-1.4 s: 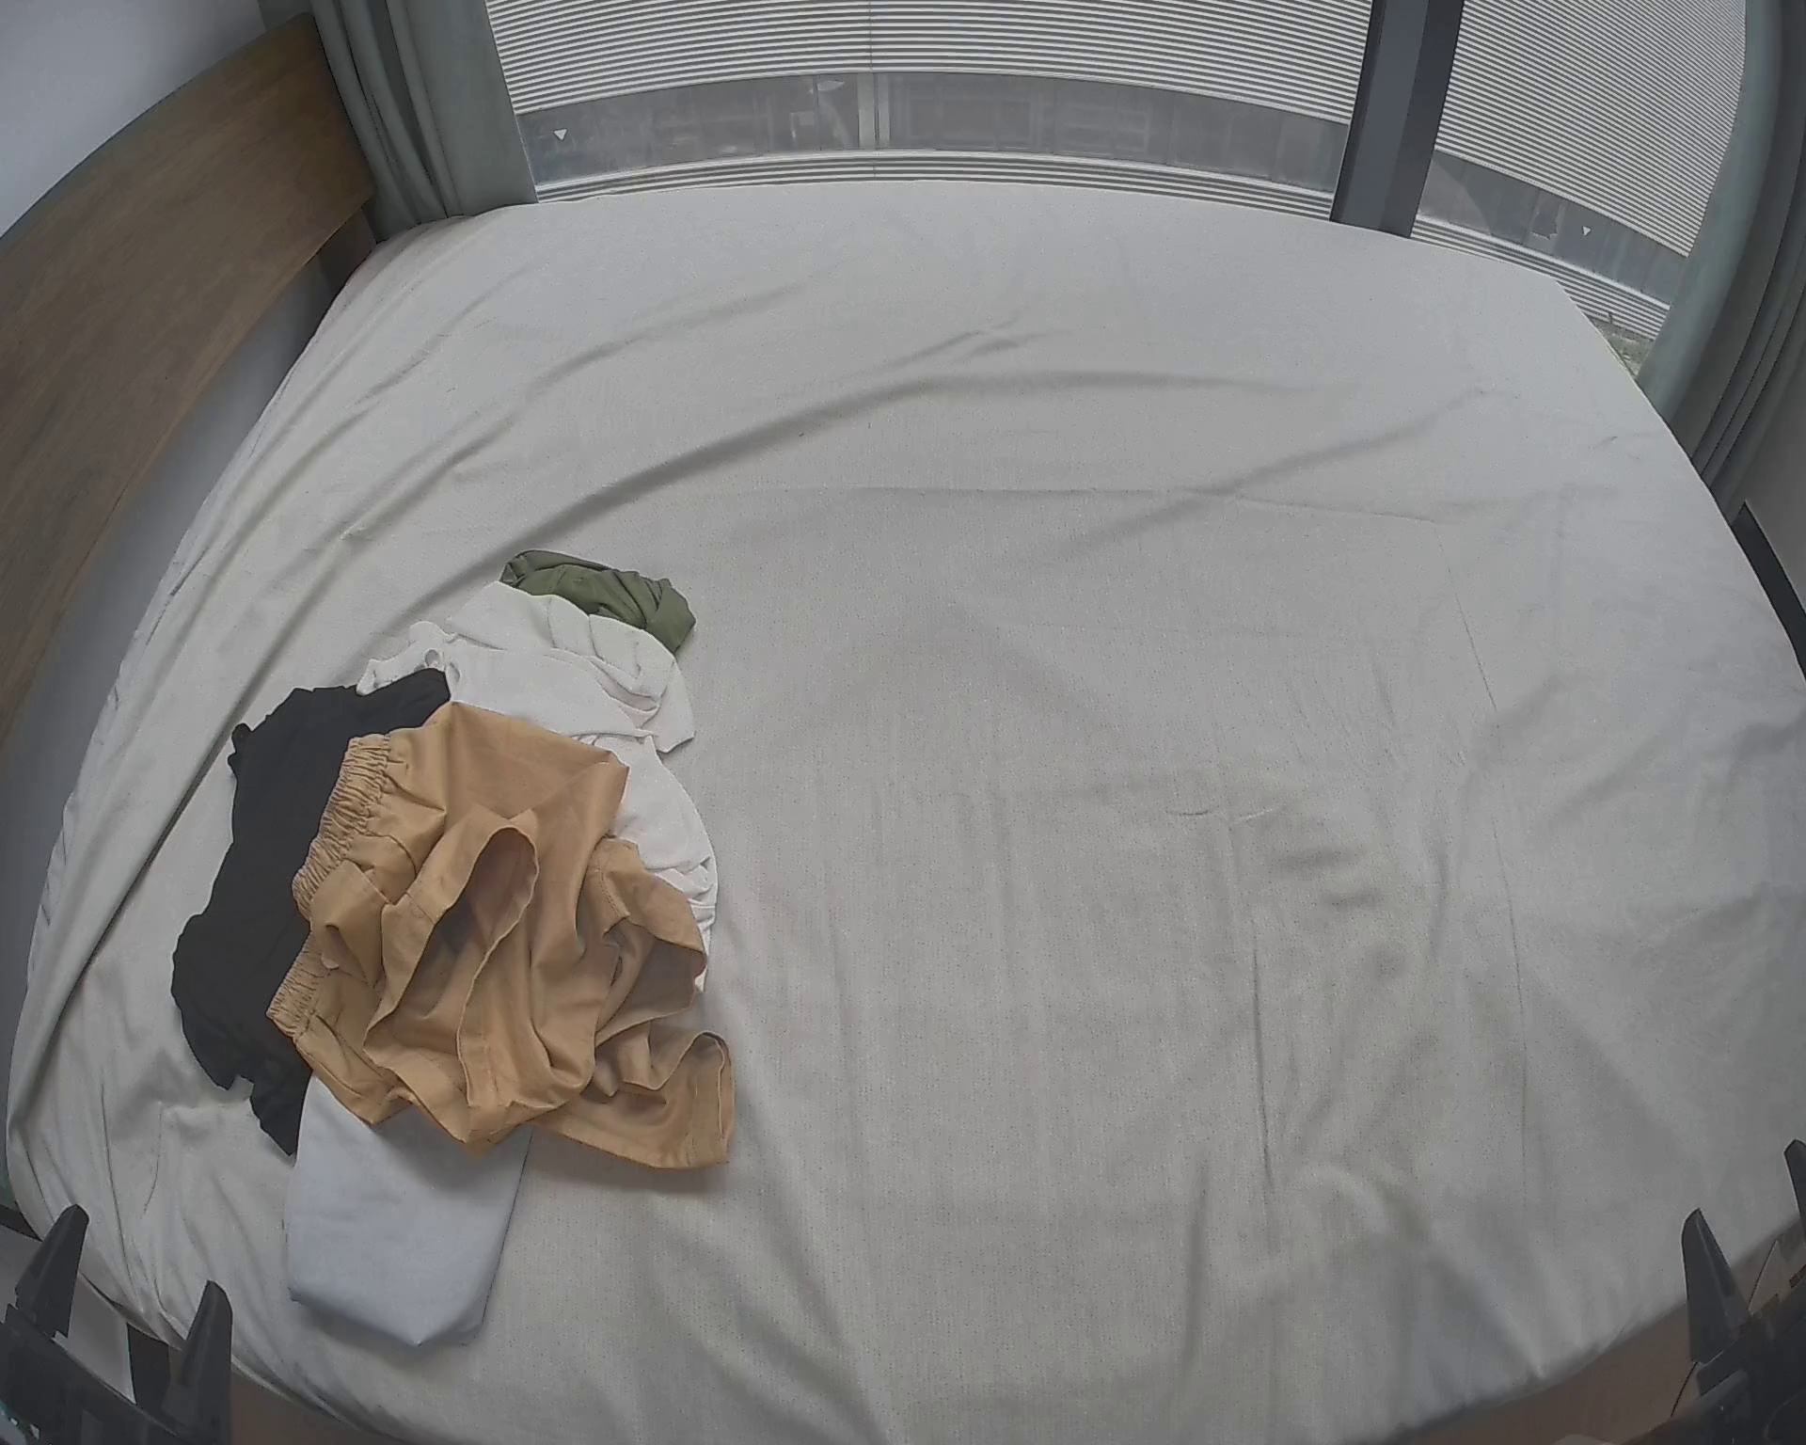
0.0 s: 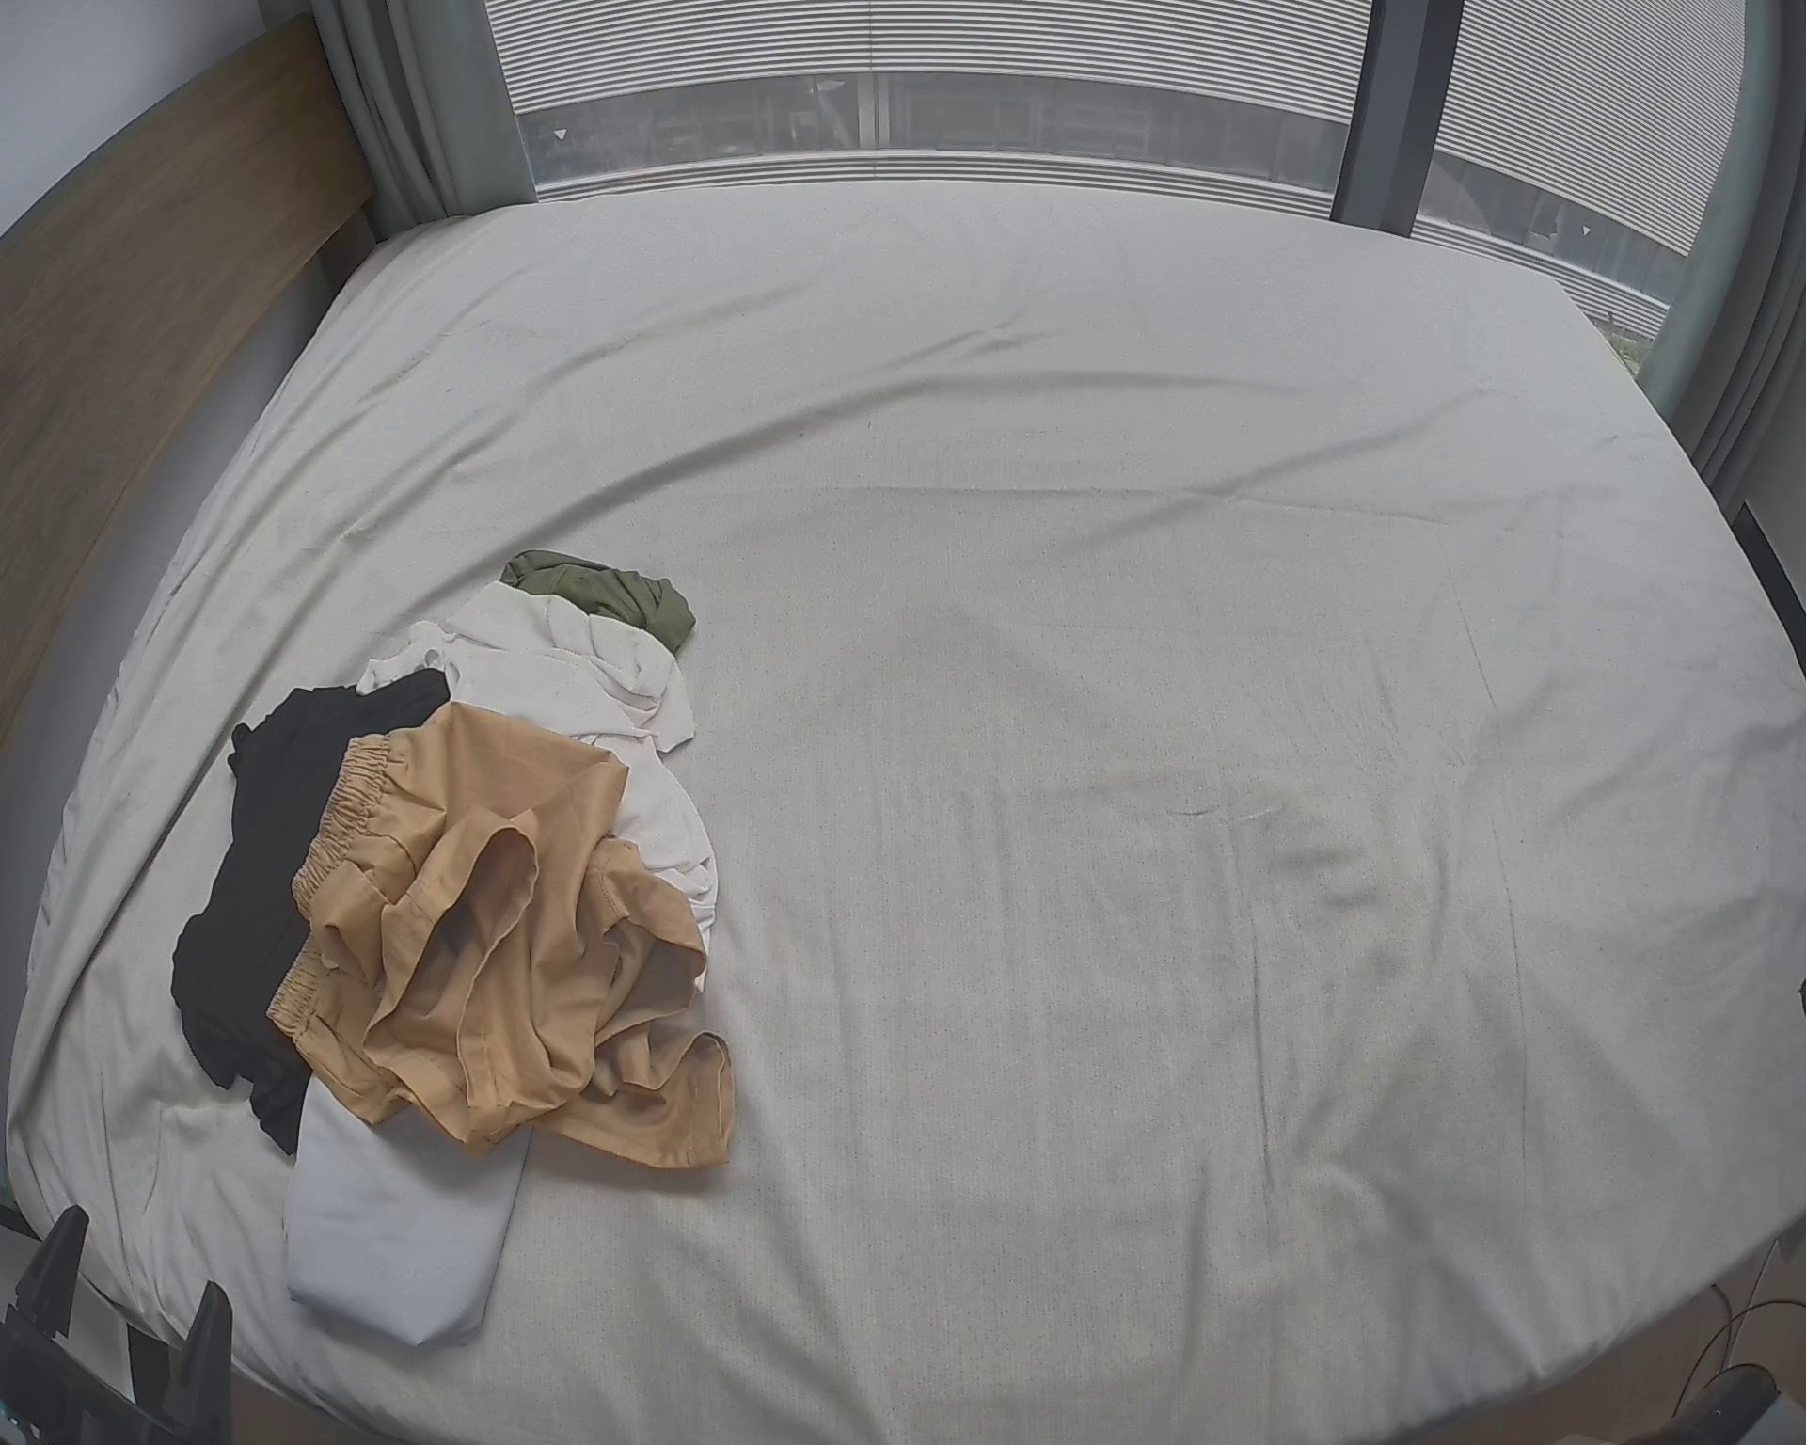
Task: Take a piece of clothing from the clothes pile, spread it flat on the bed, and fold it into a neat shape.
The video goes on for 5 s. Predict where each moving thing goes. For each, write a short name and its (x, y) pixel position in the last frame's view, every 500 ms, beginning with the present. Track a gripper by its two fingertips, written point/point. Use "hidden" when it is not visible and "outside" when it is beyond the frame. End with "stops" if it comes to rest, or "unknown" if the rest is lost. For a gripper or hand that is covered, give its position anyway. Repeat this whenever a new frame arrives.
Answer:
robot's right gripper: outside (1696, 864)/(1744, 828) (1543, 790)/(1596, 782) (1318, 817)/(1405, 796) (1107, 893)/(1223, 856) (942, 966)/(1074, 920) (801, 1048)/(939, 996) (717, 1103)/(852, 1052) (666, 1135)/(797, 1088) (612, 1152)/(739, 1111) (616, 1144)/(709, 1119)

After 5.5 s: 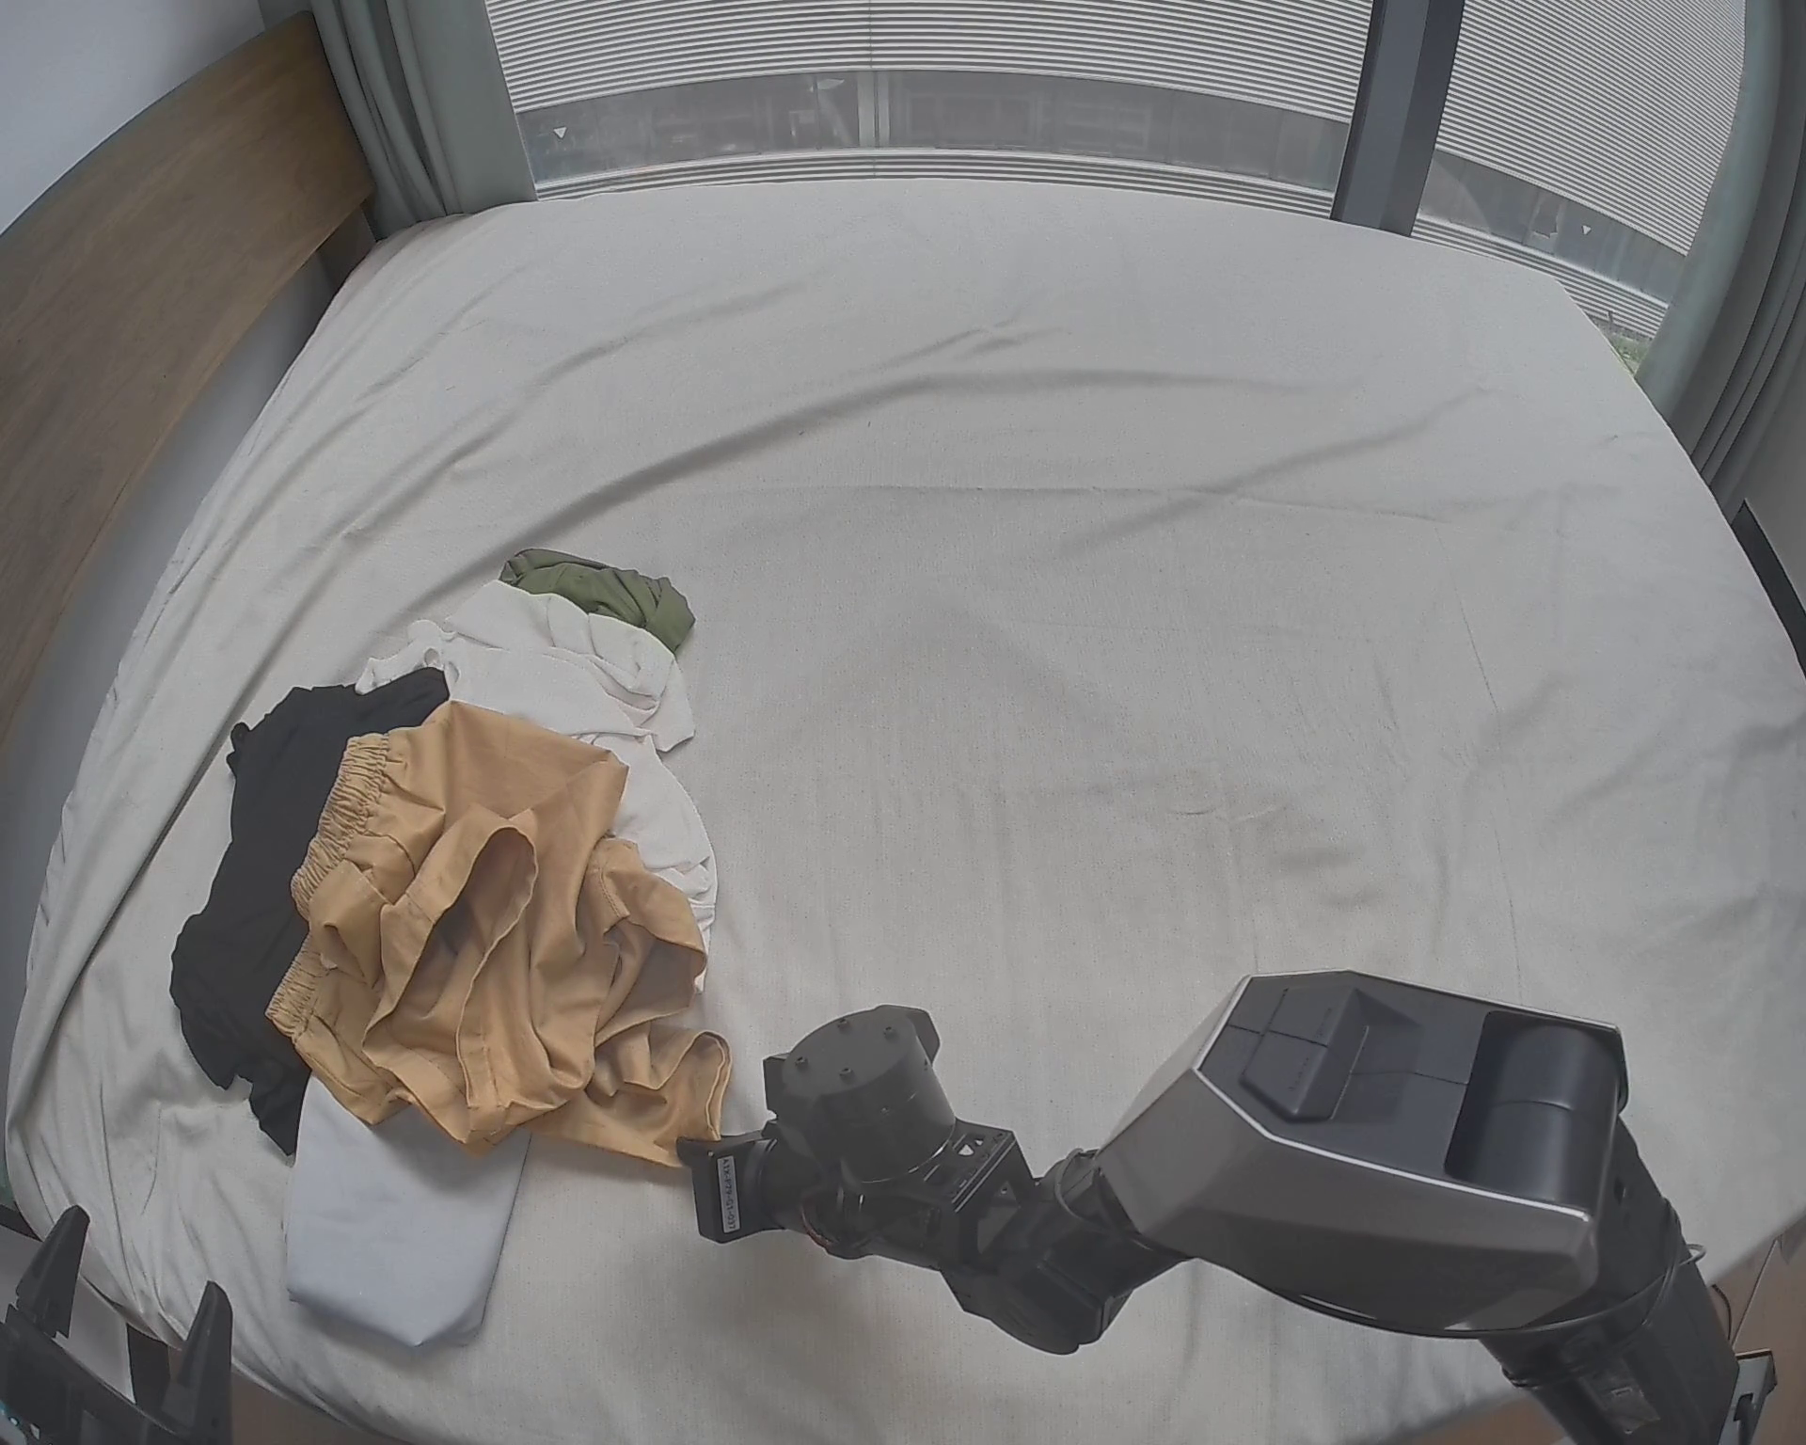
tan drawstring shorts: (497, 948) (511, 962) (530, 976) (557, 989) (590, 993) (643, 1001) (707, 1022) (763, 1039) (812, 1053) (865, 1071) (926, 1095)
robot's right gripper: (683, 1134)/(690, 1133) (733, 1157)/(740, 1155) (786, 1166)/(794, 1164) (863, 1154)/(871, 1152) (954, 1148)/(961, 1146) (1036, 1132)/(1044, 1130) (1127, 1128)/(1135, 1127) (1206, 1147)/(1213, 1145) (1268, 1142)/(1274, 1141) (1307, 1138)/(1313, 1137) (1352, 1177)/(1359, 1177)

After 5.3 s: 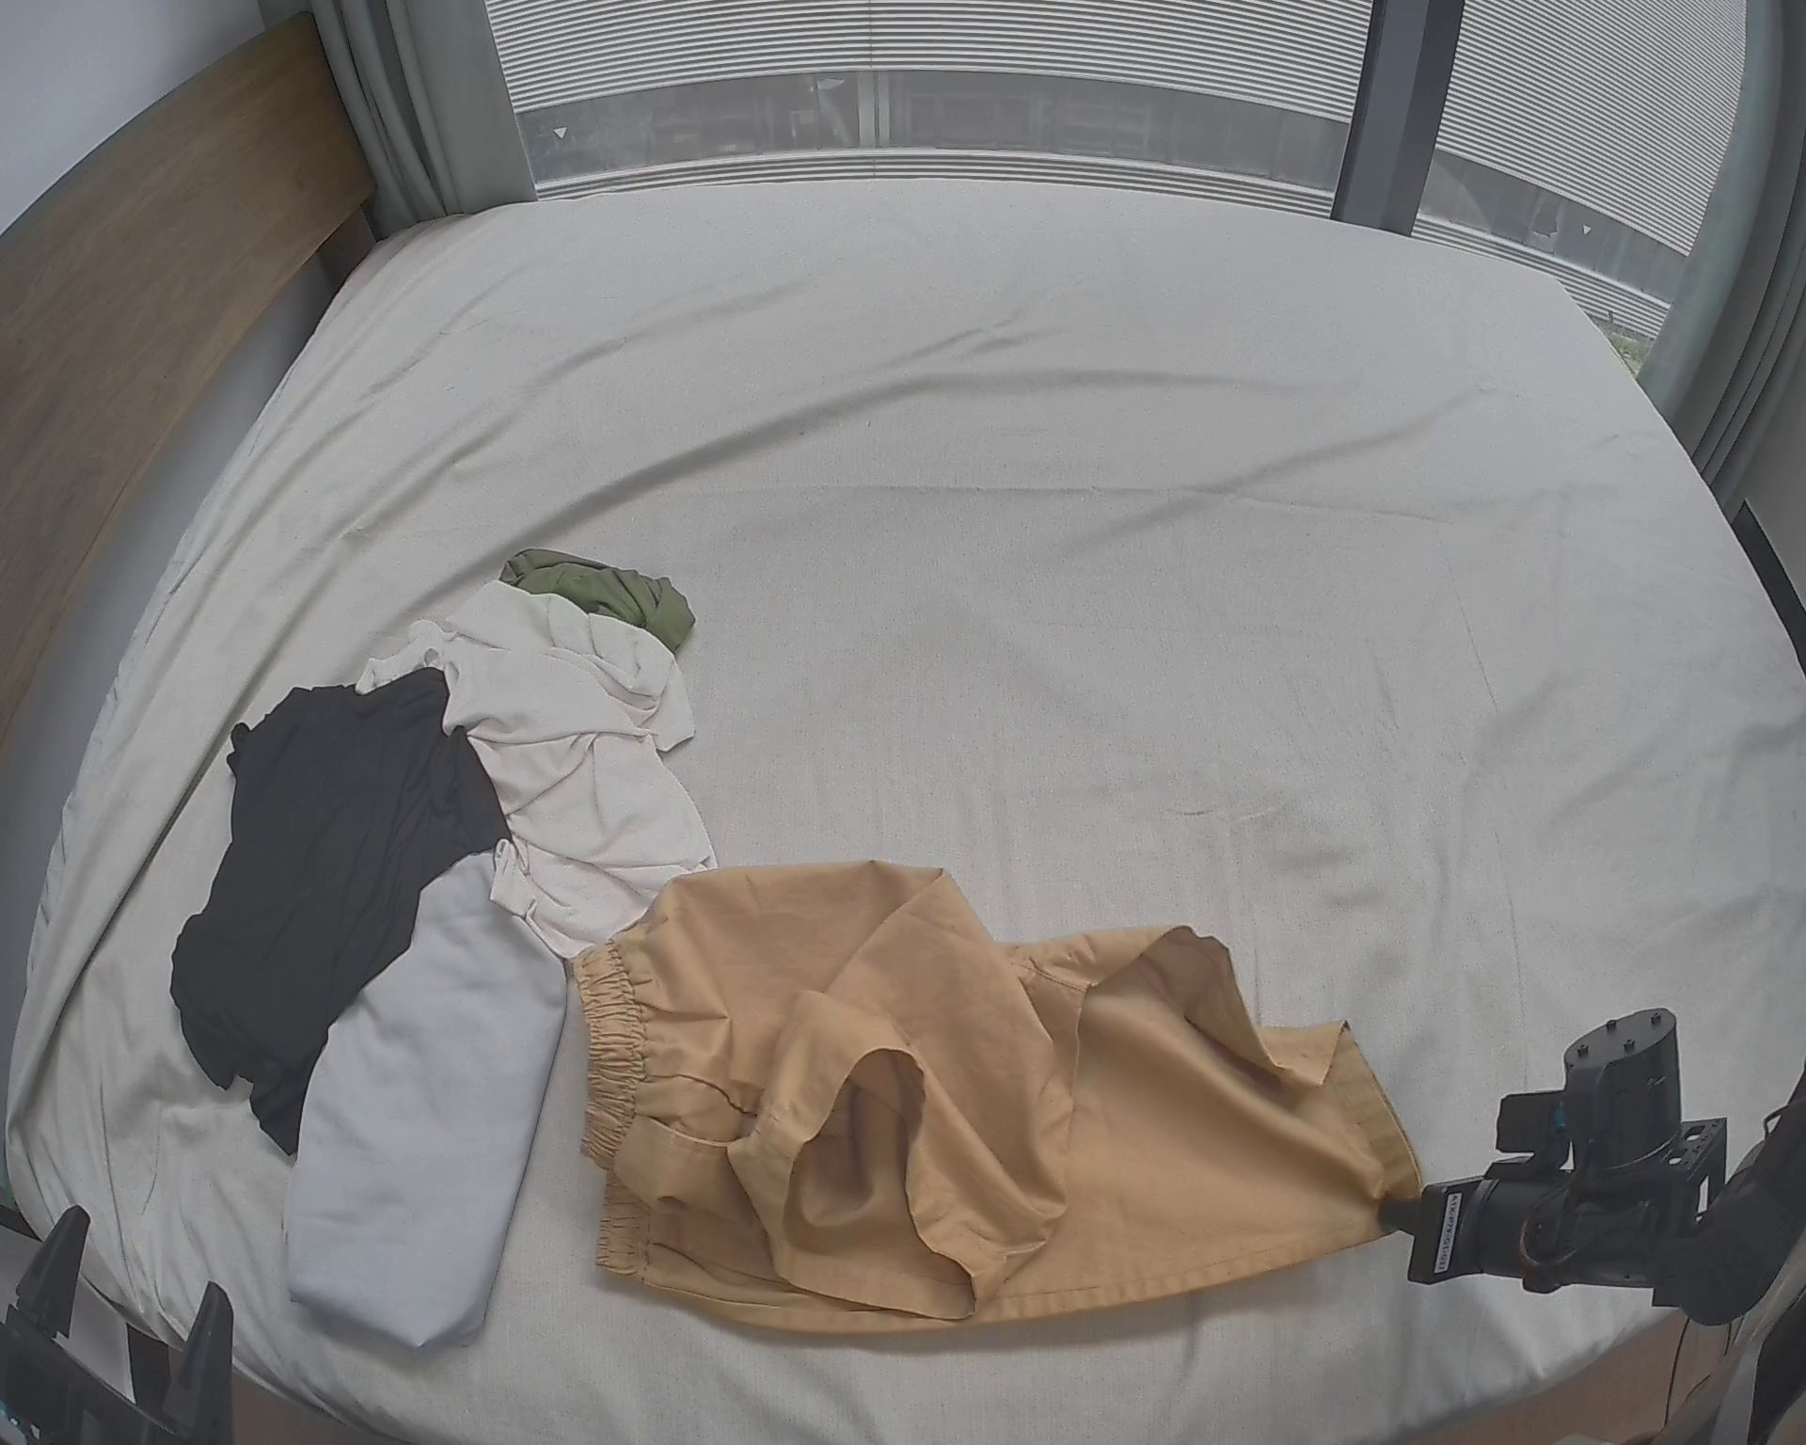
robot's right gripper: (1392, 1200)/(1398, 1199) (1418, 1209)/(1427, 1208) (1367, 1176)/(1473, 1153) (1268, 1130)/(1366, 1068) (1125, 1087)/(1229, 1016) (964, 1145)/(1082, 1058) (871, 1201)/(994, 1108) (764, 1208)/(894, 1128) (710, 1151)/(845, 1089) (800, 1114)/(806, 1112) (931, 1079)/(937, 1077)

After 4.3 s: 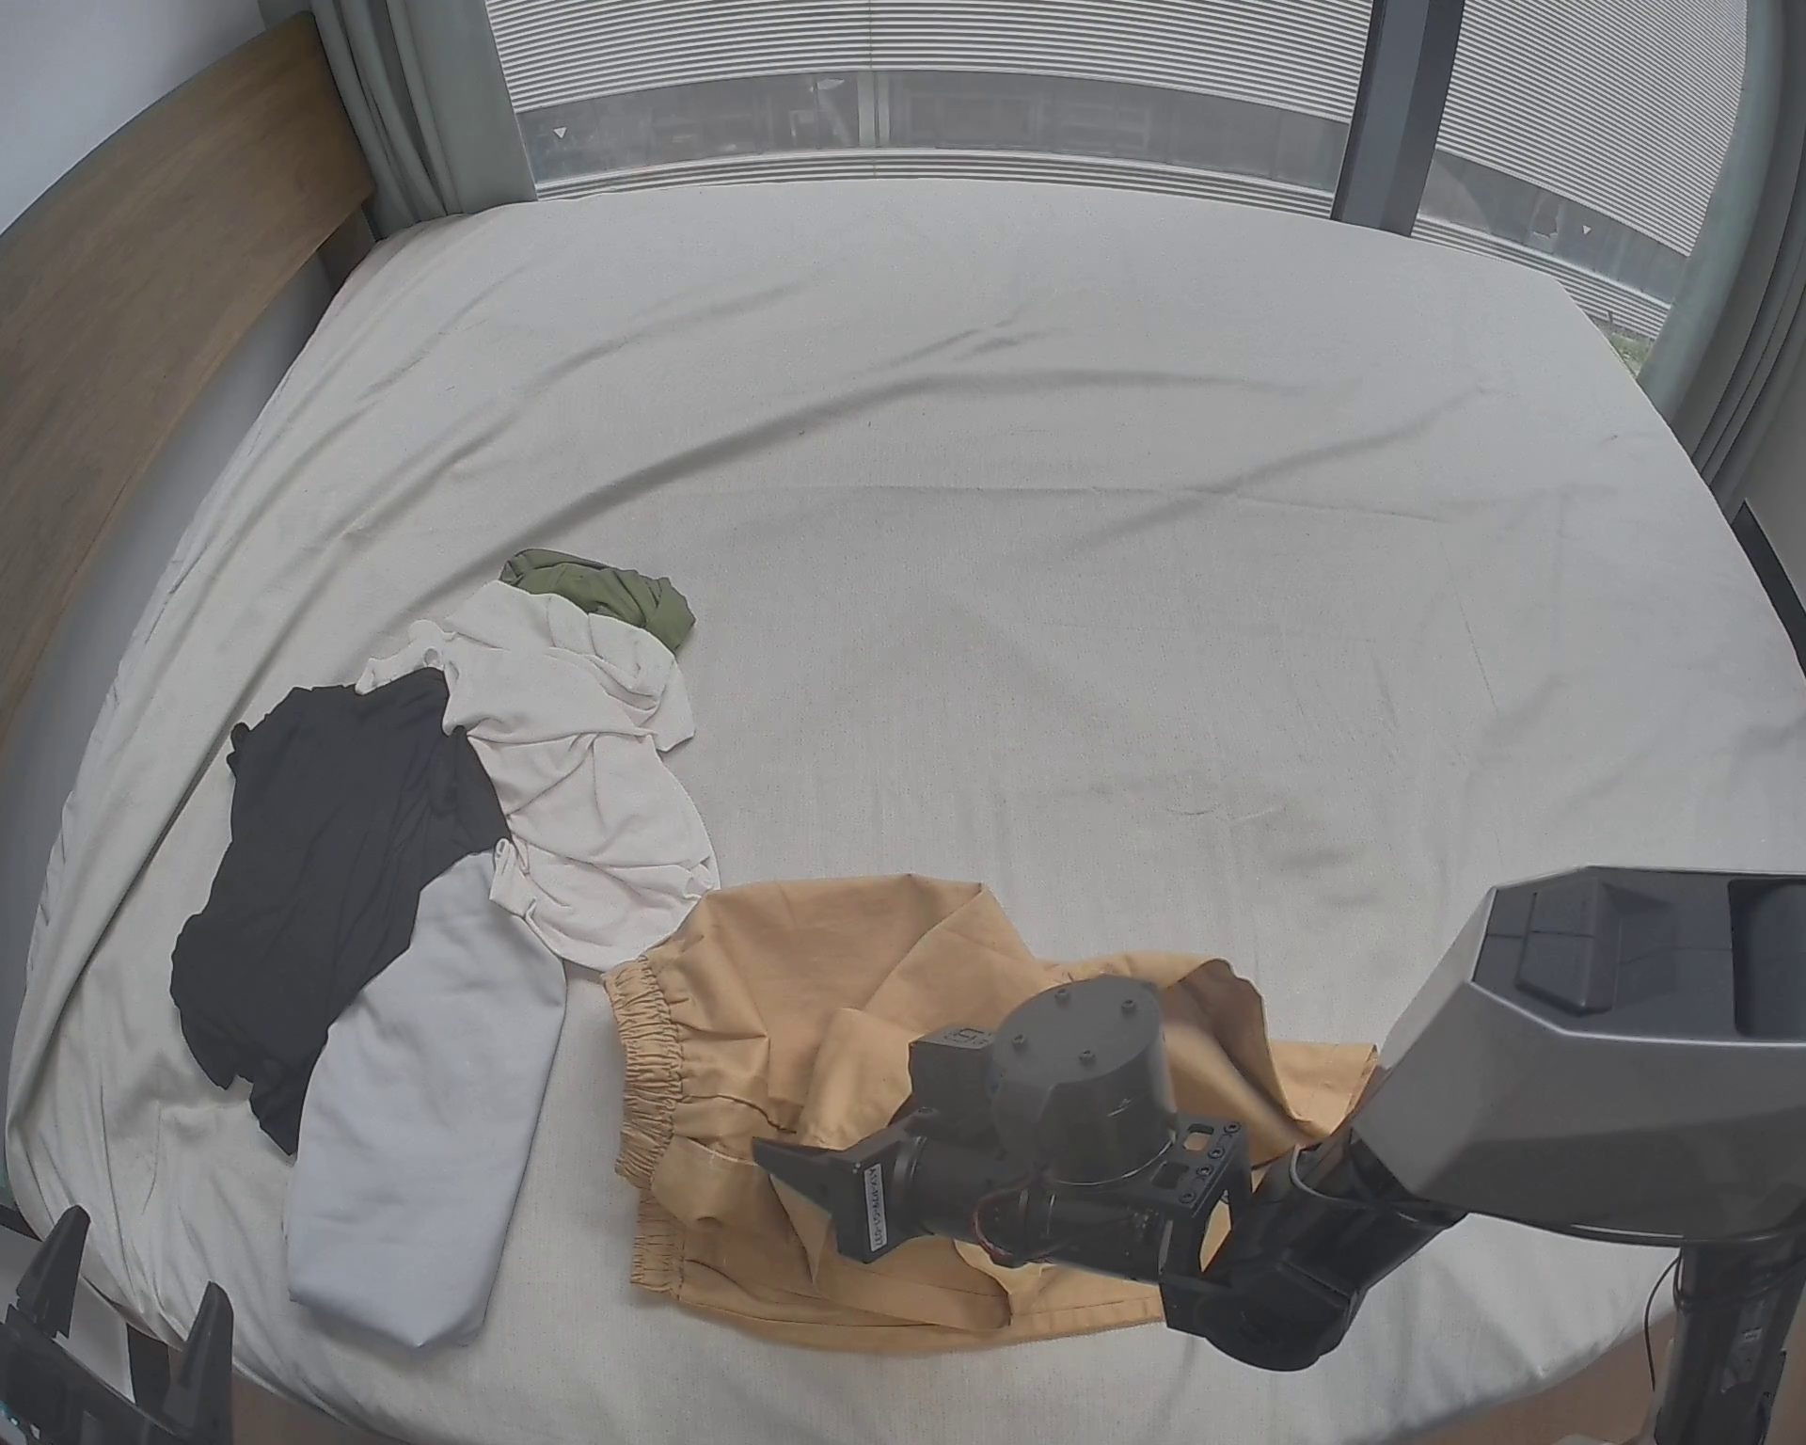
tan drawstring shorts: (979, 1120) (982, 1120) (985, 1120) (991, 1116) (998, 1111) (1005, 1106) stops
robot's left gripper: (83, 1209)/(213, 1286) (84, 1209)/(213, 1286) (83, 1209)/(213, 1286) (84, 1209)/(212, 1286) (86, 1209)/(216, 1289) (86, 1207)/(221, 1294) (88, 1205)/(226, 1299) (92, 1207)/(232, 1304) (83, 1199)/(221, 1295) outside (187, 732)/(252, 740)
robot's right gripper: (768, 1128)/(813, 1108) (861, 1113)/(867, 1110) (996, 1033)/(1001, 1030) (1094, 964)/(1098, 961) (1208, 885)/(1211, 884) (1265, 859)/(1268, 857) (1286, 848)/(1289, 847) (1290, 845)/(1292, 844) (1277, 869)/(1280, 868) (1270, 874)/(1272, 873) (1292, 852)/(1295, 852)

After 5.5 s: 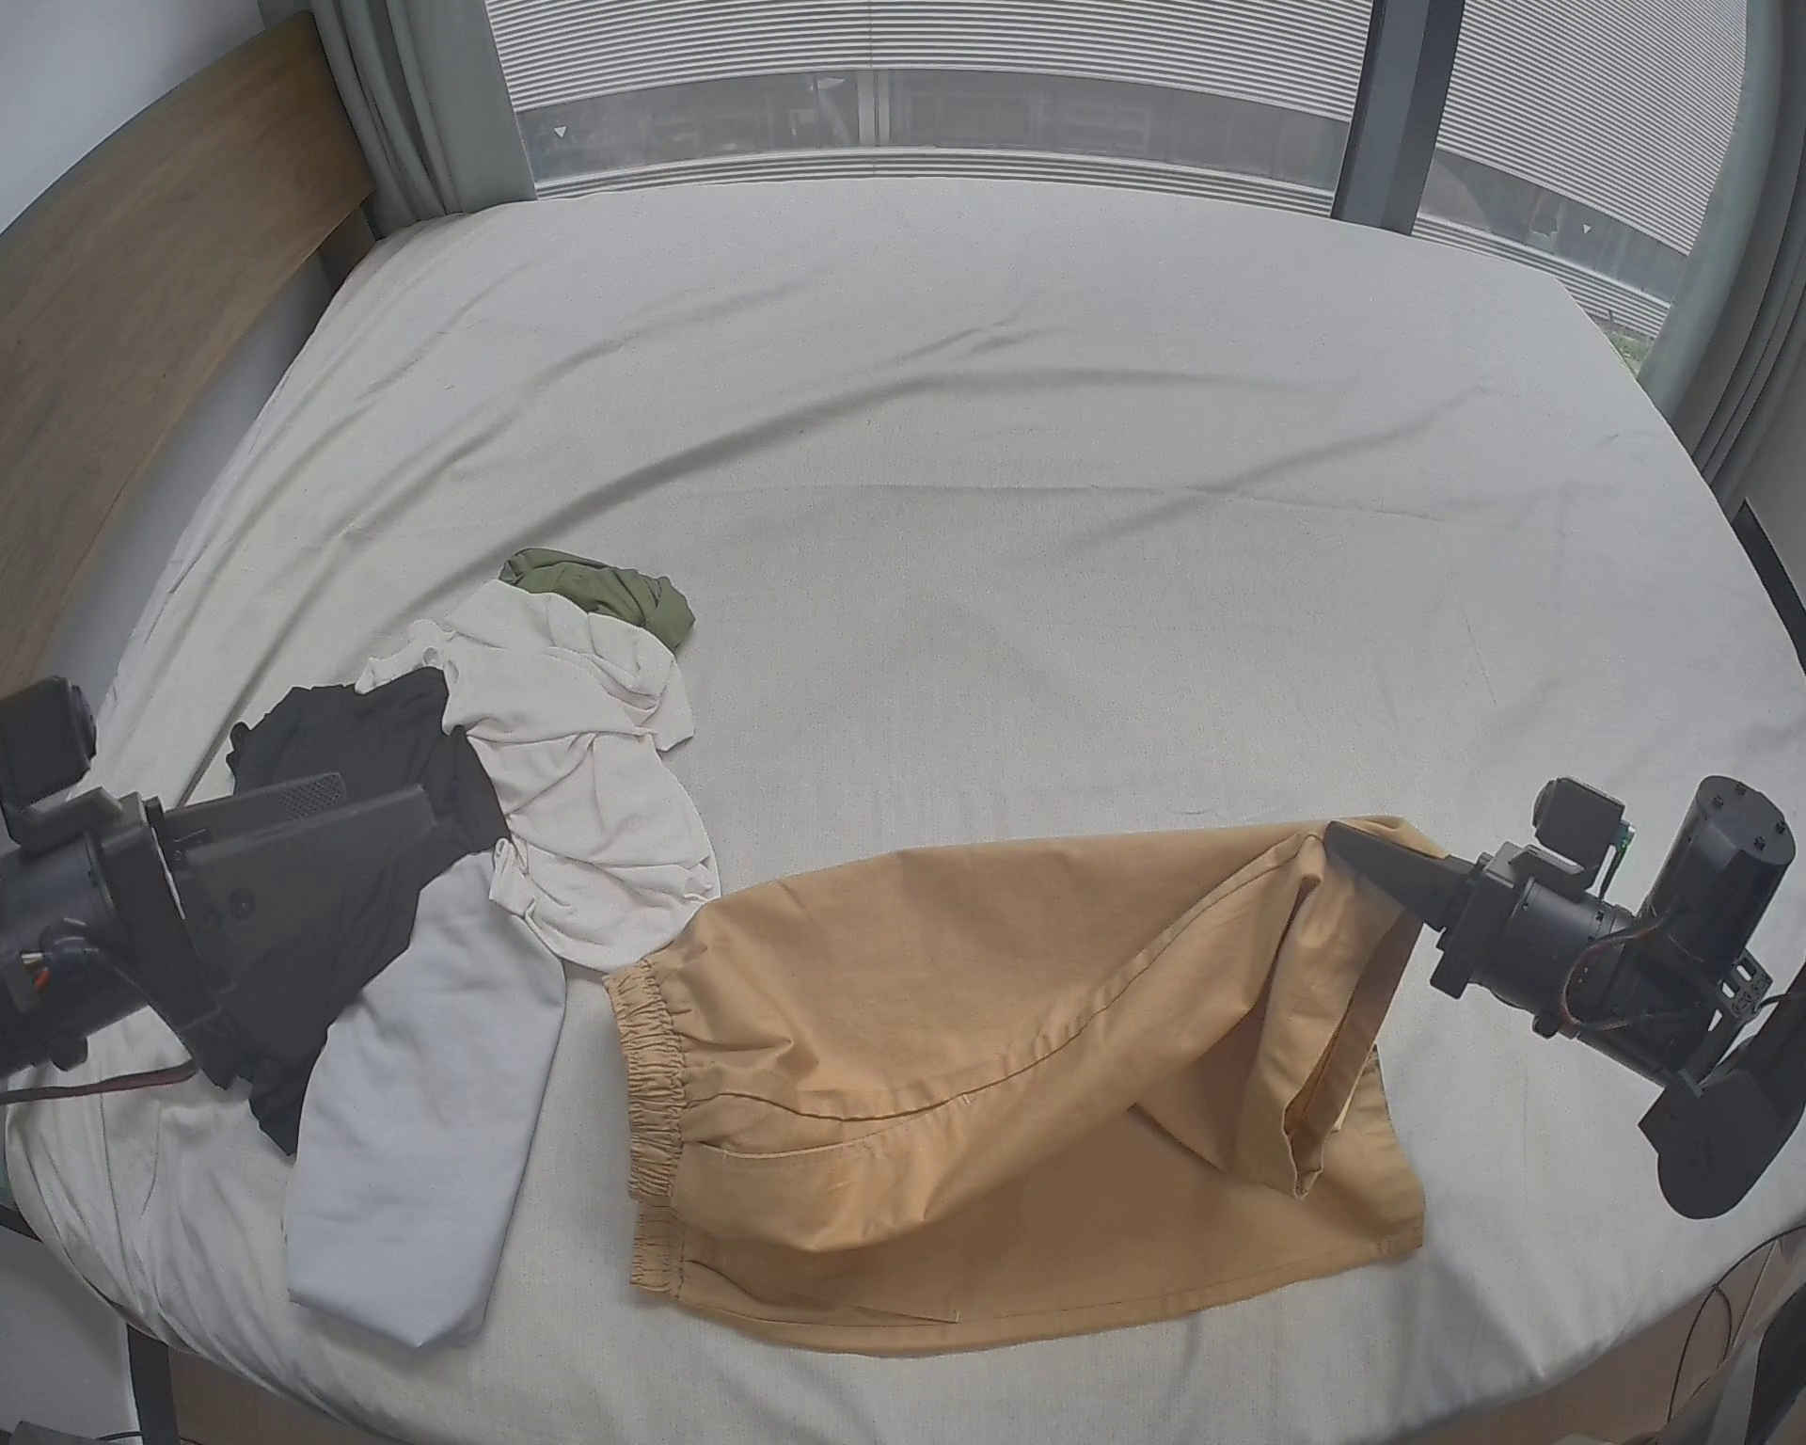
robot's left gripper: (340, 790)/(419, 812) (420, 931)/(516, 957) (481, 1042)/(577, 1072) (537, 1113)/(639, 1154) (616, 1109)/(720, 1152) (669, 1132)/(772, 1169) (726, 1136)/(827, 1174) (745, 1117)/(815, 1142) (778, 1096)/(784, 1098) (771, 994)/(777, 996) (759, 944)/(764, 945)

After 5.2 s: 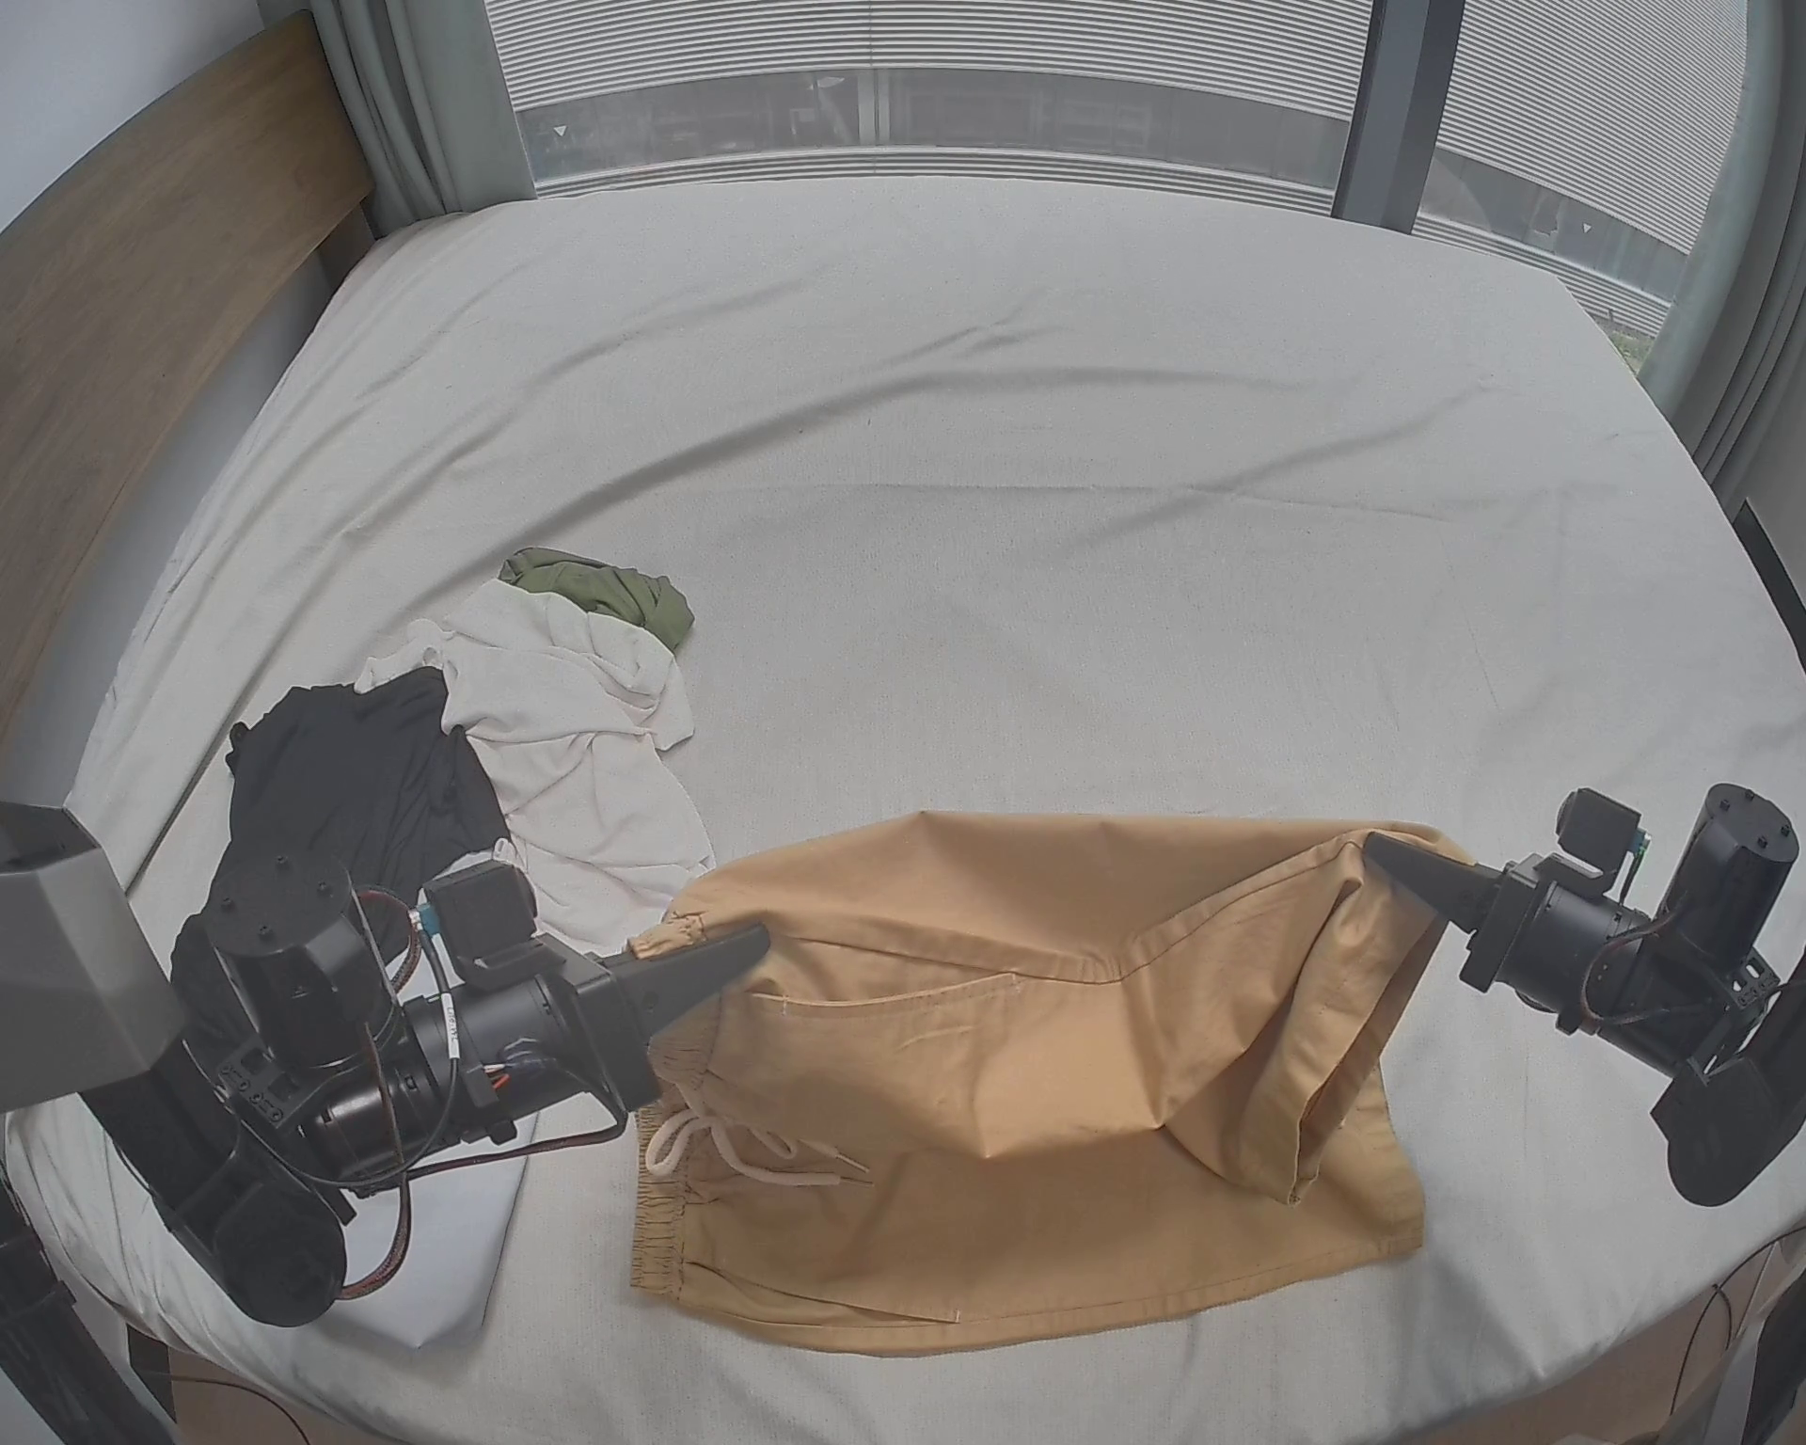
tan drawstring shorts: (1030, 1070) (1026, 1062) (1020, 1051) (1016, 1041) (1016, 1014) (1016, 992) (1019, 982) (1028, 973) (1033, 965) (1029, 952) (1024, 940)
robot's left gripper: (754, 930)/(760, 932) (737, 890)/(742, 891) (710, 830)/(715, 831) (690, 798)/(695, 799) (665, 760)/(670, 760) (625, 735)/(630, 735) (606, 730)/(610, 730) (610, 743)/(614, 743) (603, 729)/(607, 729) (579, 693)/(583, 692) (565, 688)/(569, 687)
robot's right gripper: (1376, 832)/(1378, 832) (1380, 825)/(1383, 824) (1392, 812)/(1394, 811) (1399, 801)/(1401, 800) (1439, 754)/(1439, 753) (1487, 712)/(1488, 712) (1513, 696)/(1513, 696) (1553, 690)/(1551, 691) (1572, 697)/(1570, 698) (1598, 679)/(1595, 681) (1591, 679)/(1588, 679)

